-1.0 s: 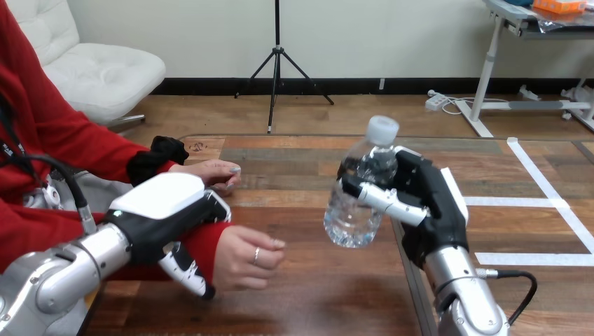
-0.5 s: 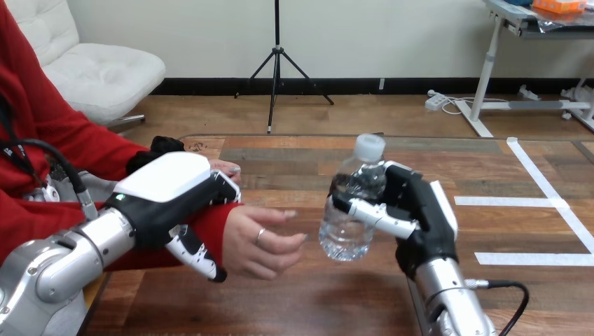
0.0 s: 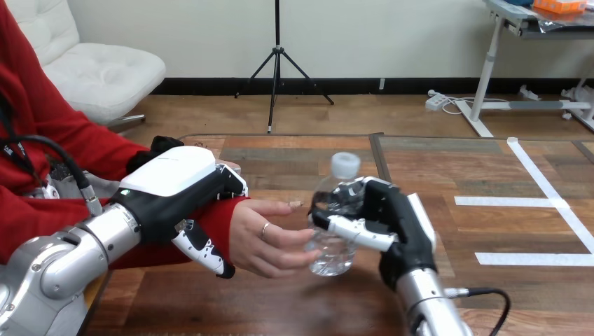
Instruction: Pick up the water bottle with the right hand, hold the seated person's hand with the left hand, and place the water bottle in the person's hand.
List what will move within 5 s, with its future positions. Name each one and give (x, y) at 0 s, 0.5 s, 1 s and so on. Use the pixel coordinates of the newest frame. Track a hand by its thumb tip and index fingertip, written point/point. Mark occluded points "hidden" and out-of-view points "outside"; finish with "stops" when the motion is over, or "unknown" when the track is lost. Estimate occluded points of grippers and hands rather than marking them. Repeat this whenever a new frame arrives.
clear water bottle: (337, 217) (325, 225) (318, 228) (312, 222) (306, 215) (304, 219) (302, 222) (302, 228) (301, 237) (301, 246) (300, 256)
left robot hand: (230, 274)/(244, 196) (232, 275)/(248, 198) (235, 274)/(251, 198) (237, 273)/(254, 196) (239, 272)/(256, 195) (241, 275)/(259, 198) (242, 275)/(262, 199) (244, 276)/(264, 198) stops
right robot hand: (311, 215)/(317, 198) (298, 224)/(307, 205) (291, 229)/(299, 210) (284, 222)/(293, 203) (278, 216)/(286, 195) (276, 220)/(283, 197) (275, 225)/(282, 200) (274, 233)/(281, 208) (272, 243)/(280, 218) (268, 254)/(278, 229) (265, 264)/(277, 240)
person's right hand with ring: (303, 203)/(316, 233) (301, 203)/(320, 233) (301, 202)/(322, 230) (302, 201)/(324, 227) (305, 200)/(327, 225) (306, 204)/(327, 229) (304, 208)/(328, 229) (287, 196)/(328, 226) (278, 189)/(326, 223) (281, 192)/(322, 220) (284, 196)/(319, 216)

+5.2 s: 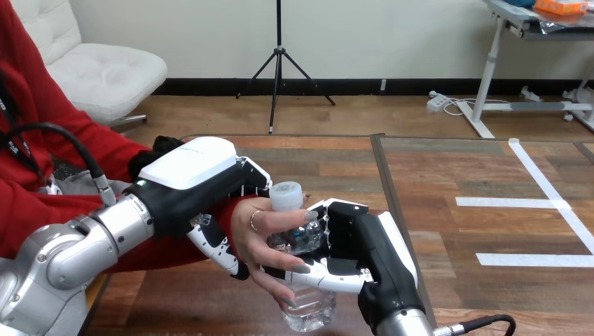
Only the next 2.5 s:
clear water bottle: (300, 260) (302, 263) (303, 260) (304, 258) (304, 253) (302, 243)
left robot hand: (245, 277)/(267, 197) (247, 277)/(268, 198) (249, 274)/(271, 195) (250, 273)/(272, 194) (254, 273)/(280, 187) (265, 274)/(296, 171)
right robot hand: (264, 268)/(277, 244) (263, 270)/(278, 246) (264, 265)/(281, 243) (266, 265)/(283, 242) (267, 260)/(287, 229) (266, 243)/(297, 200)
person's right hand with ring: (285, 198)/(317, 214) (307, 198)/(319, 217) (304, 198)/(321, 215) (304, 199)/(322, 215) (302, 200)/(323, 216) (295, 199)/(323, 218)

